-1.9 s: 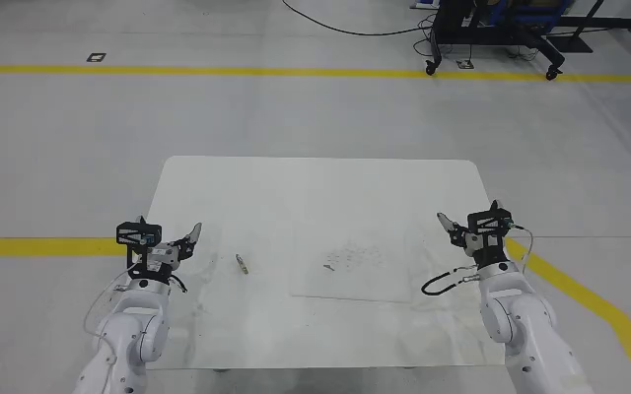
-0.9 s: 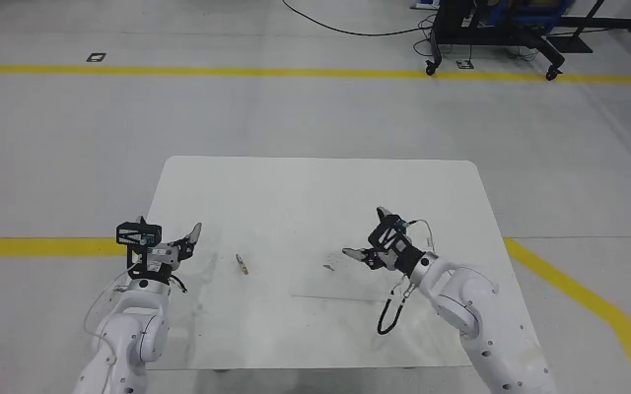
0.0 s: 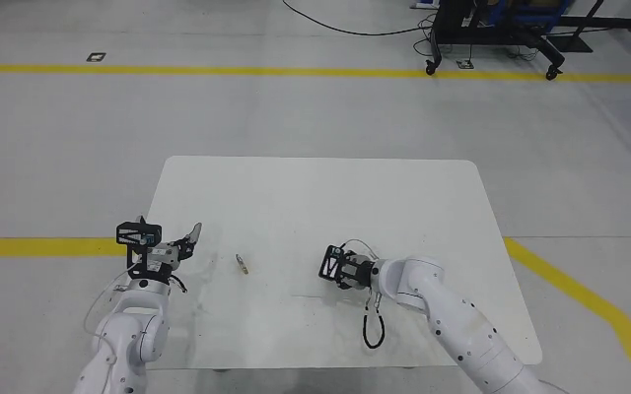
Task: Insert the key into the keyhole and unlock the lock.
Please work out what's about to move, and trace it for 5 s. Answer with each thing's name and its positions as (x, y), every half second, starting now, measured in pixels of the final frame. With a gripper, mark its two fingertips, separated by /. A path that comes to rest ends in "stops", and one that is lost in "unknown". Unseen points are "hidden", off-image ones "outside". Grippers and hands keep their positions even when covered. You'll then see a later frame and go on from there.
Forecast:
small silver key: hidden hidden (329, 253) (332, 251) (333, 251) (337, 248) (345, 242) (356, 231) (358, 231) (361, 231) (364, 231)
robot's left gripper: (142, 220)/(205, 227) (142, 220)/(205, 227) (147, 213)/(211, 224) (226, 204)/(277, 236) (260, 216)/(302, 254) (259, 214)/(304, 248) (243, 199)/(297, 228) (249, 212)/(266, 208) (308, 230)/(280, 208) (336, 236)/(325, 220) (342, 234)/(363, 251)
robot's right gripper: (323, 273)/(329, 257) (325, 260)/(325, 260) (329, 252)/(330, 251) (331, 248)/(331, 248) (331, 249)/(332, 249) (338, 245)/(338, 245) (341, 241)/(341, 241) (355, 224)/(356, 223) (356, 223)/(356, 223) (366, 218)/(366, 218) (372, 219)/(372, 219)

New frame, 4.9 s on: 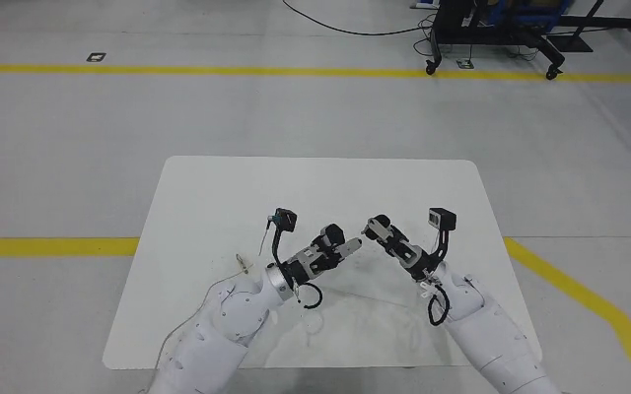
small silver key: (364, 231) (366, 231) (365, 230) (362, 227) (361, 228) (359, 231) (355, 233) (350, 235) (347, 235) (348, 234) (350, 242)
robot's left gripper: (340, 232)/(359, 244) (344, 231)/(365, 250) (342, 223)/(363, 241) (340, 218)/(361, 237) (322, 207)/(345, 220) (320, 219)/(311, 205) (339, 233)/(340, 228) (343, 238)/(347, 235) (346, 236)/(346, 236) (342, 223)/(343, 223) (341, 225)/(341, 225)
robot's right gripper: (369, 221)/(369, 221) (373, 220)/(373, 220) (368, 221)/(368, 221) (365, 221)/(365, 221) (368, 222)/(368, 222) (368, 226)/(368, 225) (354, 234)/(354, 234) (352, 234)/(352, 234) (349, 234)/(349, 234) (352, 233)/(347, 231) (358, 244)/(349, 236)

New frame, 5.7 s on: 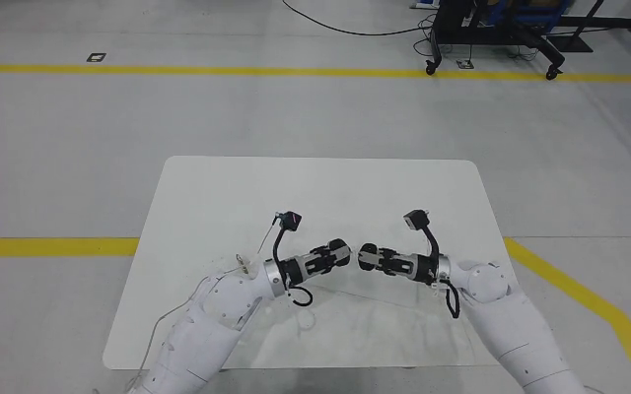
small silver key: (354, 252) (355, 253) (355, 254) (377, 238) (407, 216) stops
robot's left gripper: (350, 249)/(350, 249) (352, 252)/(352, 252) (355, 254)/(355, 254) (333, 235)/(346, 239) (239, 230)/(288, 238) (200, 283)/(250, 268) (214, 261)/(254, 252) (234, 256)/(243, 254) (242, 259)/(244, 258) (242, 254)/(244, 253) (246, 254)/(248, 254)
robot's right gripper: (357, 256)/(357, 255) (358, 258)/(357, 256) (356, 258)/(355, 258) (381, 238)/(380, 238) (411, 217)/(411, 217) stops

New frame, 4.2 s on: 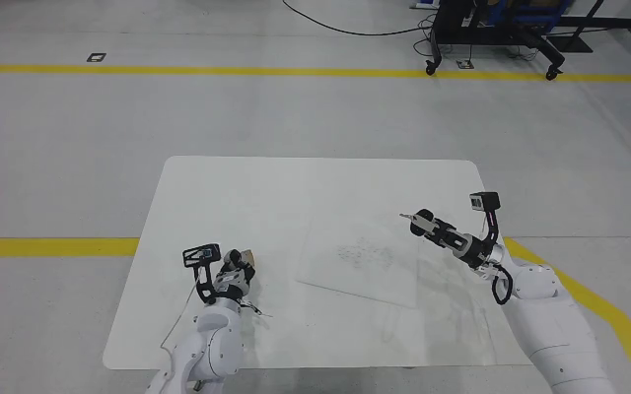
small silver key: (407, 216) (407, 216) (407, 216) (407, 216) (407, 216) (407, 216) (407, 216) (401, 212) (398, 215) (396, 221) (386, 226)
brass padlock: (245, 259) (246, 261) (247, 263) (247, 265) (251, 266) (255, 264) (260, 237) (304, 232) (328, 225) (344, 216) (348, 217)
robot's left gripper: (243, 253)/(244, 253) (247, 253)/(248, 253) (244, 256)/(251, 256) (237, 261)/(252, 260) (248, 260)/(252, 260) (251, 262)/(252, 262) (261, 222)/(261, 221) (307, 225)/(307, 224) (331, 236)/(331, 235) (351, 210)/(350, 210) (354, 212)/(354, 212)
robot's right gripper: (411, 217)/(411, 217) (411, 217)/(411, 217) (411, 217)/(411, 217) (411, 217)/(411, 217) (411, 217)/(411, 217) (411, 217)/(411, 217) (411, 217)/(411, 217) (401, 217)/(401, 217) (401, 213)/(401, 213) (402, 222)/(402, 222) (390, 228)/(390, 228)

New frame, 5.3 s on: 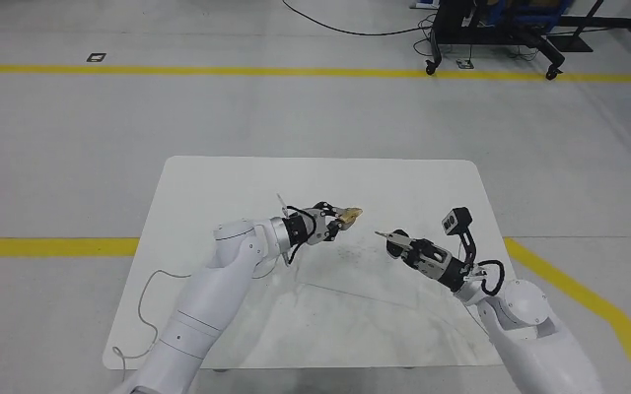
small silver key: (383, 234) (363, 243) (360, 234) (361, 227) (361, 226) (360, 225) (359, 224) (357, 223) (360, 222) (366, 218) (363, 217)
robot's left gripper: (353, 212)/(353, 211) (342, 214)/(342, 214) (348, 214)/(348, 214) (346, 209)/(346, 209) (349, 211)/(349, 210) (348, 208)/(349, 207) (351, 208)/(351, 208) (344, 203)/(344, 202) (342, 201)/(342, 200) (347, 201)/(347, 201) (349, 203)/(349, 203)
robot's right gripper: (387, 236)/(387, 236) (367, 244)/(367, 244) (366, 233)/(366, 233) (367, 226)/(367, 226) (365, 226)/(366, 227) (364, 227)/(364, 227) (363, 225)/(363, 226) (360, 224)/(360, 225) (365, 218)/(365, 218) stops

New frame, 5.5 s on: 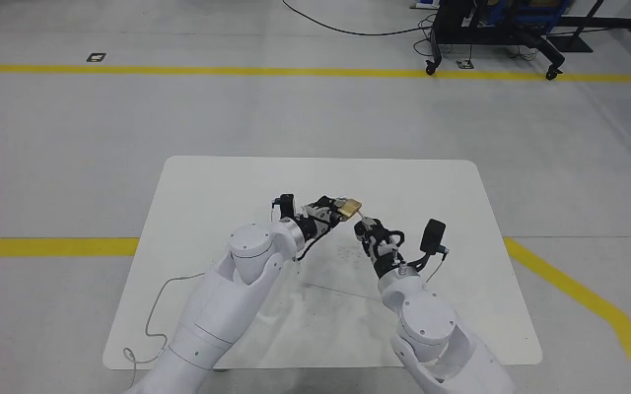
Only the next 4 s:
robot's left gripper: (347, 201)/(347, 201) (348, 198)/(348, 198) (349, 198)/(349, 198) (353, 202)/(353, 201) (352, 204)/(352, 203) (347, 207)/(347, 206) (363, 217)/(363, 217) (365, 217)/(365, 216) (353, 202)/(353, 202)
robot's right gripper: (364, 218)/(364, 218) (365, 217)/(365, 217) (364, 214)/(364, 214) (363, 215)/(363, 216) (364, 204)/(367, 228) (389, 182)/(371, 229) (377, 197)/(368, 207) (365, 211)/(365, 211) (377, 215)/(360, 250)

